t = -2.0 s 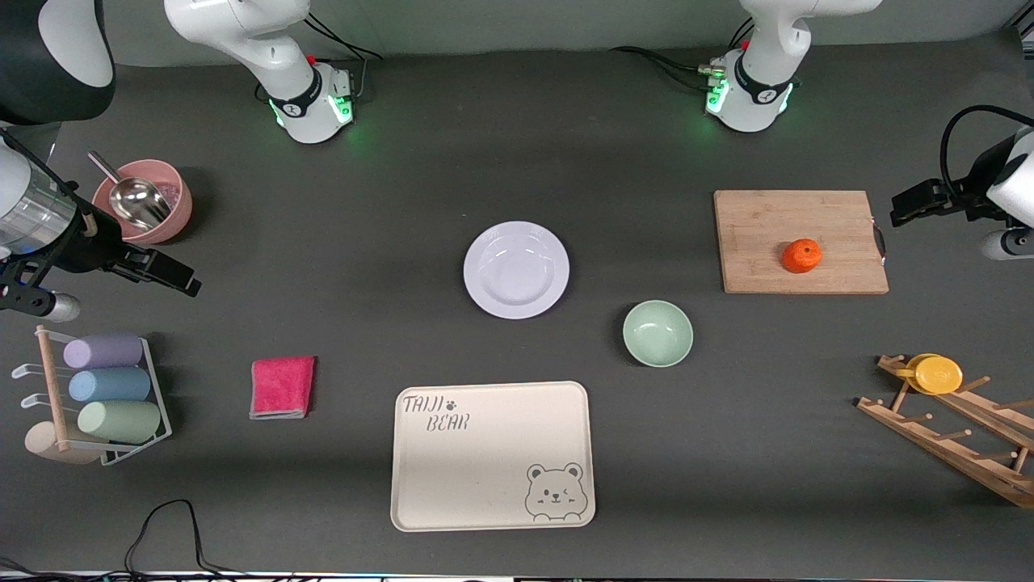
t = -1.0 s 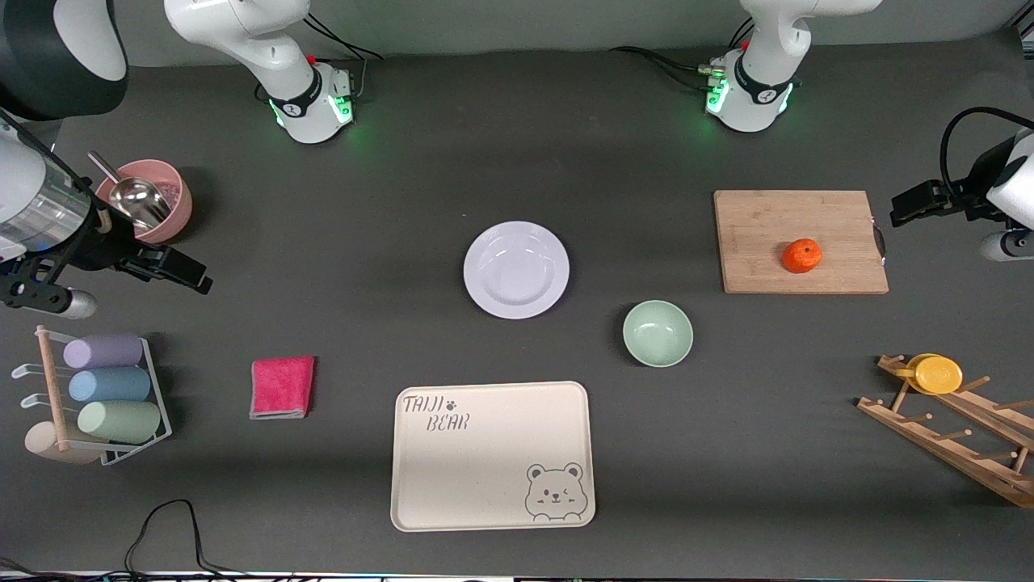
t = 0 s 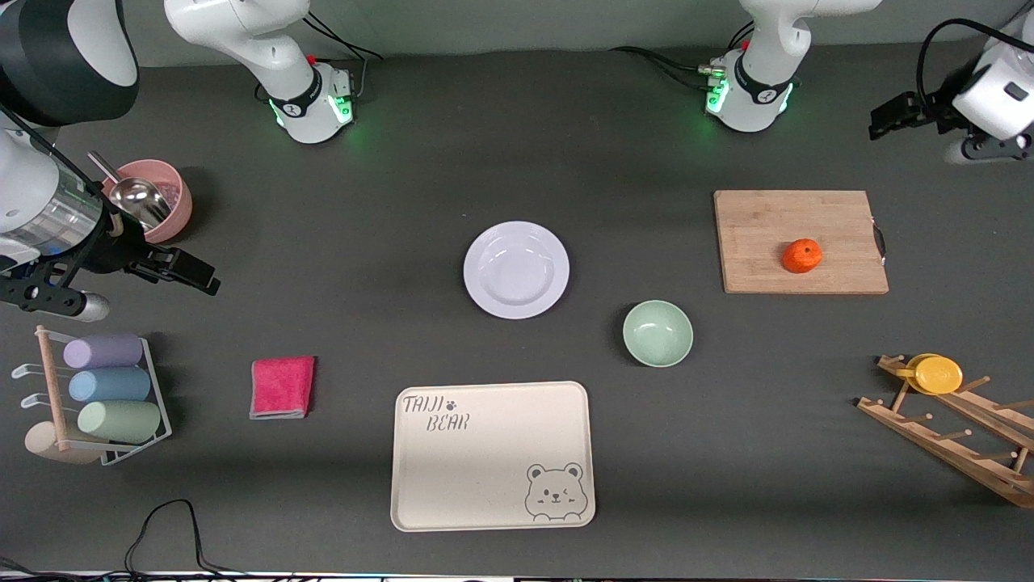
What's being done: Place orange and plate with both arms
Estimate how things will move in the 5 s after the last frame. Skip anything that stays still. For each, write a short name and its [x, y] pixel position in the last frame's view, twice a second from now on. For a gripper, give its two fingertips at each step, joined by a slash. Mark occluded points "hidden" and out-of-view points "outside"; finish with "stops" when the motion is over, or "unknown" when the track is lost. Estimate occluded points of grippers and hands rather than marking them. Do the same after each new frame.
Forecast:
orange: [801, 255] [801, 255] [801, 256] [800, 256] [799, 257] [798, 258] [797, 260] [835, 241] [881, 218] [887, 204] [756, 221]
robot's left gripper: [875, 135]/[939, 129] [859, 139]/[919, 134] [837, 183]/[888, 176] [807, 221]/[853, 215] [785, 245]/[827, 240] [777, 252]/[818, 248] [782, 255]/[812, 252] [790, 263]/[820, 260] [841, 230]/[880, 226] [882, 194]/[930, 190] [733, 201]/[777, 195]

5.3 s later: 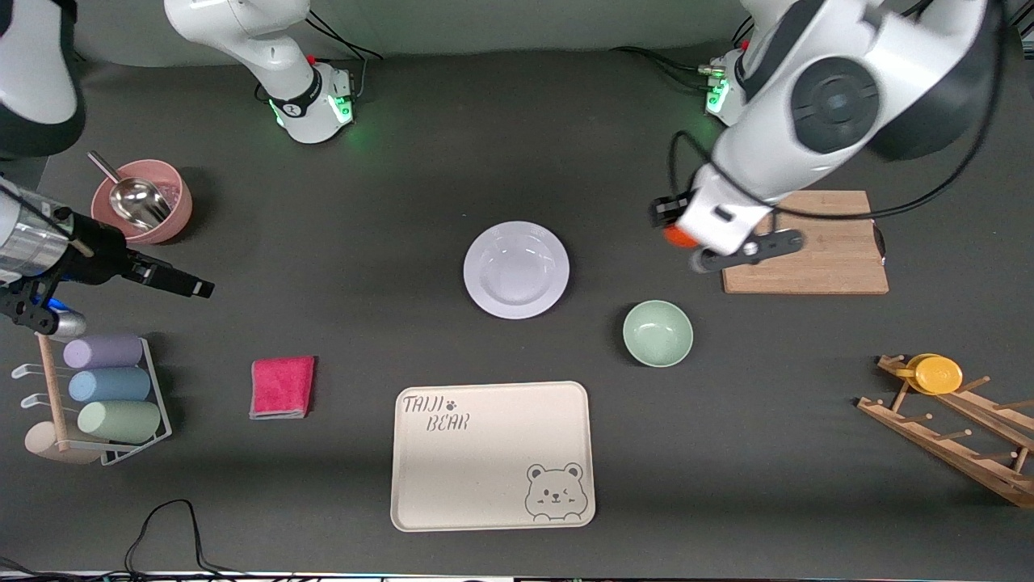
orange: [685, 230] [551, 241] [526, 256] [523, 268] stops
robot's left gripper: [664, 221]/[705, 212] [517, 238]/[552, 229] [496, 264]/[526, 259] [499, 267]/[528, 263] [495, 268]/[536, 261] [559, 291]/[608, 283] [716, 270]/[774, 267] [852, 255]/[916, 251] [875, 231]/[942, 224] stops
robot's right gripper: [170, 274]/[210, 291] [179, 275]/[214, 294] [188, 283]/[217, 304] [198, 275]/[230, 290] [272, 280]/[293, 284] [346, 292]/[363, 294] [376, 288]/[387, 282] [428, 289]/[444, 279] [436, 289]/[452, 276] [449, 281]/[464, 266] [461, 277]/[477, 262]

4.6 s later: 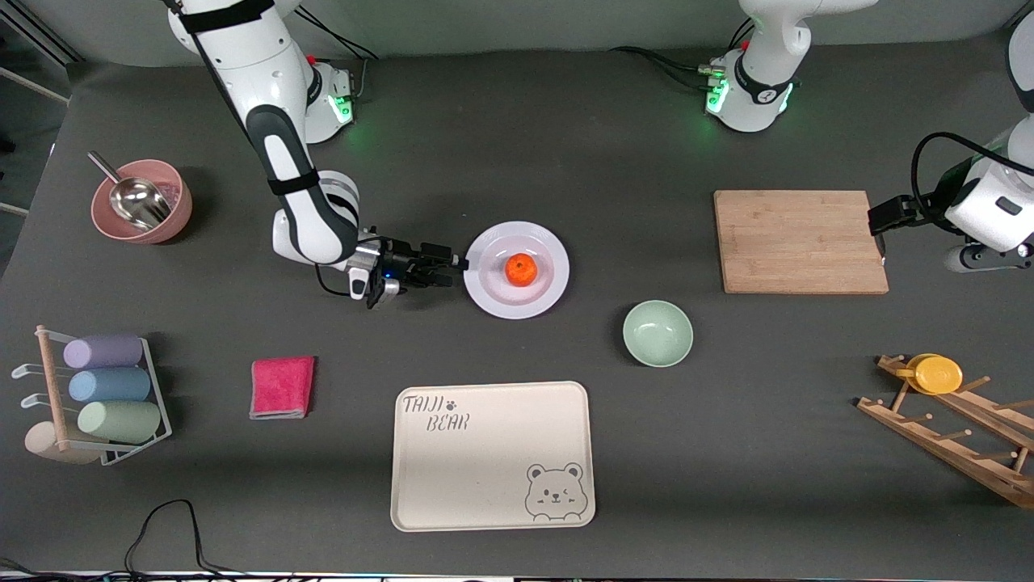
orange: [520, 268] [520, 268] [520, 268] [520, 268] [526, 265] [532, 275] [538, 297] [521, 340] [497, 392] [500, 437] [506, 463]
pale lavender plate: [515, 268] [515, 268] [515, 268] [515, 268] [520, 267] [525, 277] [530, 301] [513, 342] [486, 394] [485, 438] [489, 463]
robot's right gripper: [453, 280]/[469, 265] [461, 277]/[477, 262] [470, 275]/[479, 265] [470, 275]/[479, 266] [485, 268]/[487, 266] [487, 274]/[489, 273] [493, 294]/[494, 293] [467, 339]/[468, 339] [440, 384]/[442, 384] [428, 445]/[429, 446] [451, 450]/[452, 451]

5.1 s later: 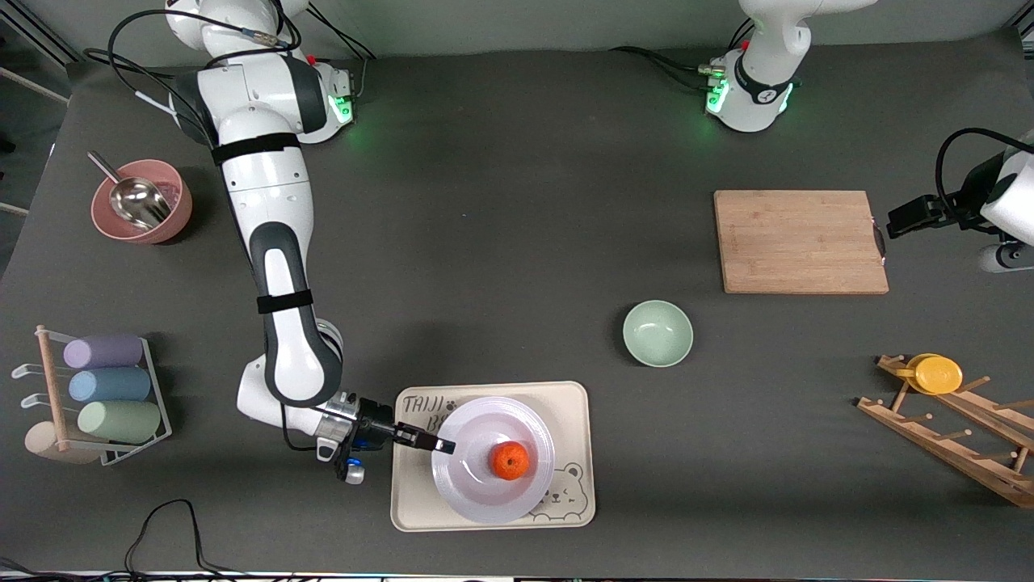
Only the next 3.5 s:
robot's right gripper: [453, 448]/[454, 449] [453, 446]/[456, 448] [442, 443]/[457, 447] [403, 451]/[430, 451] [365, 437]/[401, 433] [304, 379]/[347, 370] [238, 315]/[289, 309] [183, 258]/[241, 254]

